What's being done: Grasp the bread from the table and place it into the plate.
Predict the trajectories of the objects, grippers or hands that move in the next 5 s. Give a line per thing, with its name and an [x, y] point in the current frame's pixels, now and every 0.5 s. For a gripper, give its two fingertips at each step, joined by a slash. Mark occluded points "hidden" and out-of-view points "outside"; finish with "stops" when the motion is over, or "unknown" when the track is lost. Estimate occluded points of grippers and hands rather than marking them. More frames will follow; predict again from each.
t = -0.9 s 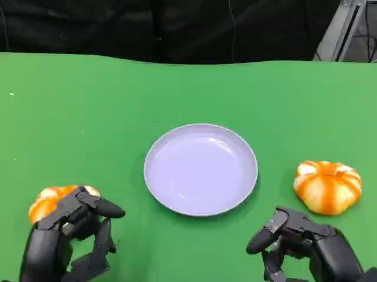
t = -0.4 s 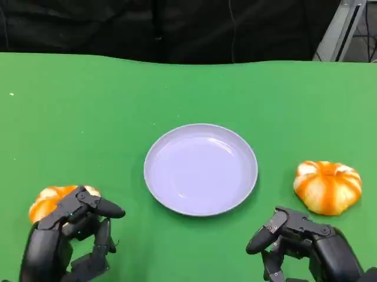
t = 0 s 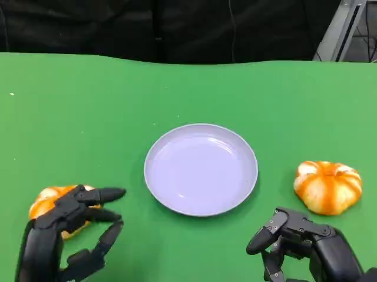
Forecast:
orange-striped round bread: [65, 212] [65, 212] [65, 212] [65, 212] [65, 212] [66, 207] [90, 184] [115, 162] [158, 153] [199, 151] [206, 168]
left gripper: [121, 221]/[125, 192] [118, 247]/[106, 171] [112, 244]/[100, 160] [101, 241]/[95, 166] [80, 236]/[82, 184] [80, 227]/[87, 184] [109, 201]/[116, 168] [139, 176]/[144, 151] [181, 169]/[188, 142] [215, 172]/[224, 135] [203, 193]/[208, 134]
right gripper: [264, 250]/[248, 251] [260, 251]/[243, 251] [260, 251]/[243, 252] [260, 250]/[243, 250] [260, 250]/[244, 251] [260, 251]/[244, 252] [260, 250]/[243, 252] [260, 250]/[243, 251] [259, 252]/[242, 253] stops

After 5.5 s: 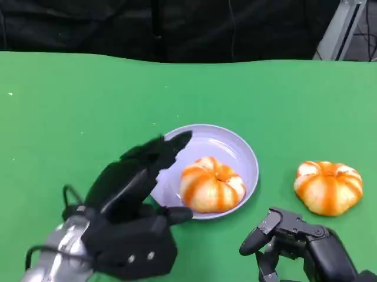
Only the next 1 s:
left gripper: [192, 214]/[191, 132] [148, 210]/[151, 173] [108, 241]/[127, 240]

